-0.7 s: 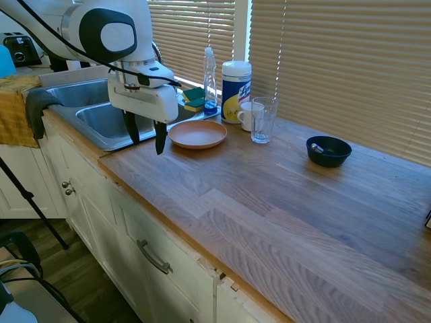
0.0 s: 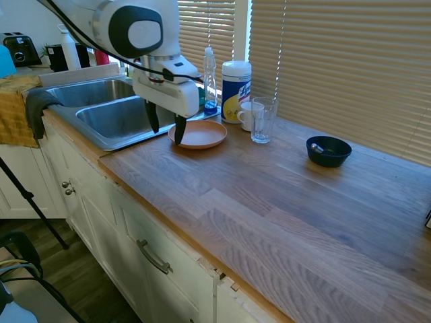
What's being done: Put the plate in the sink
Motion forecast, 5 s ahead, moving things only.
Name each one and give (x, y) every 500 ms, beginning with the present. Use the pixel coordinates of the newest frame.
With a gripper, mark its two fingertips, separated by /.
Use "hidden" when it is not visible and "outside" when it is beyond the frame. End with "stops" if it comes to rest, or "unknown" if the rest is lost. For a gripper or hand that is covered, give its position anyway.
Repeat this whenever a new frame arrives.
orange plate: (197, 134) (197, 134) (197, 134) (197, 134) (195, 133) (188, 131) (164, 122) (139, 113) hidden hidden (128, 142)
gripper: (175, 143)/(154, 133) (210, 141)/(192, 128) (224, 148)/(207, 134) (220, 146)/(206, 134) (217, 146)/(209, 139) (215, 144)/(213, 143) (205, 126)/(205, 126) (159, 101)/(159, 101) (144, 118)/(144, 118) (145, 136)/(145, 136) (146, 136)/(143, 135)

